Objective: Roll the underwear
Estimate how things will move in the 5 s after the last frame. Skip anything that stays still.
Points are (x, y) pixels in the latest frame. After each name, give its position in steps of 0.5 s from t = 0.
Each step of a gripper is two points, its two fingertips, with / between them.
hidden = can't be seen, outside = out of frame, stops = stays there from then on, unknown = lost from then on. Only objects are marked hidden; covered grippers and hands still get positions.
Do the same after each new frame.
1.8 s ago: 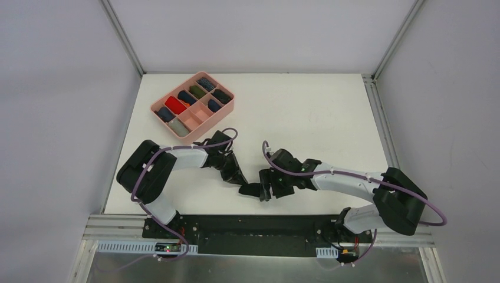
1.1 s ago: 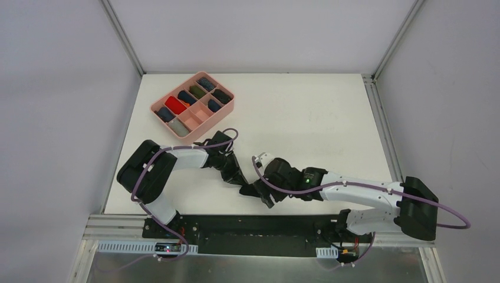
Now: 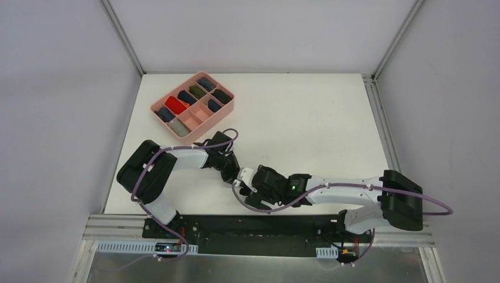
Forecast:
robot's left gripper: (247, 184)/(248, 184) (247, 185)/(248, 184) (247, 185)/(248, 184) (247, 185)/(248, 184) (247, 185)/(248, 184) (246, 185)/(247, 184) (234, 171)/(246, 169) (242, 172)/(256, 193) (246, 176)/(250, 201) (250, 178)/(252, 202) (252, 181)/(254, 196)
robot's right gripper: (260, 203)/(268, 181) (260, 185)/(280, 180) (274, 181)/(281, 202) (265, 180)/(270, 201) (264, 181)/(267, 199) (262, 186)/(264, 194) (262, 187)/(263, 192) (260, 186)/(261, 191) stops

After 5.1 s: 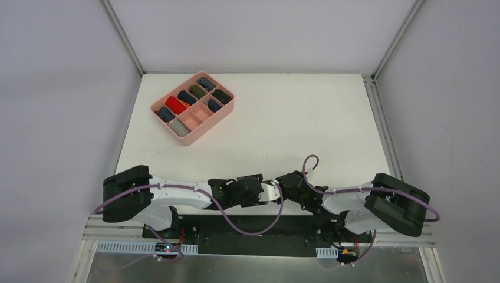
black rolled underwear: hidden hidden (248, 184) (226, 147) (199, 124) (196, 118) (195, 120) stops
robot's left gripper: (252, 181)/(254, 194) (253, 185)/(253, 188) (243, 178)/(245, 181) (223, 134)/(227, 135) (186, 119)/(189, 116) (187, 116)/(189, 113) (186, 120)/(189, 118) (191, 122)/(194, 120) (193, 126)/(196, 124) (189, 122)/(195, 118) (191, 118)/(192, 117)
robot's right gripper: (259, 184)/(260, 189) (260, 182)/(261, 190) (279, 164)/(277, 183) (297, 169)/(300, 188) (288, 166)/(294, 185) stops

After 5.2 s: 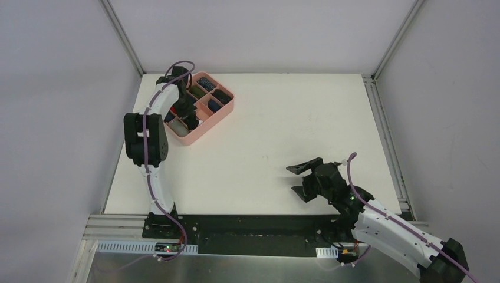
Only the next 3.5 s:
robot's left gripper: (190, 122)/(192, 121) (190, 125)/(192, 124) (185, 124)/(193, 119) (183, 119)/(191, 115) (186, 115)/(187, 115) (188, 113)/(189, 113) (188, 114)/(189, 113) (183, 108)/(189, 105)
robot's right gripper: (288, 168)/(293, 186) (288, 168)/(293, 187) (288, 168)/(293, 186) (288, 168)/(293, 186) (288, 169)/(293, 187) (288, 169)/(293, 187) (287, 169)/(293, 187) (285, 156)/(296, 174)

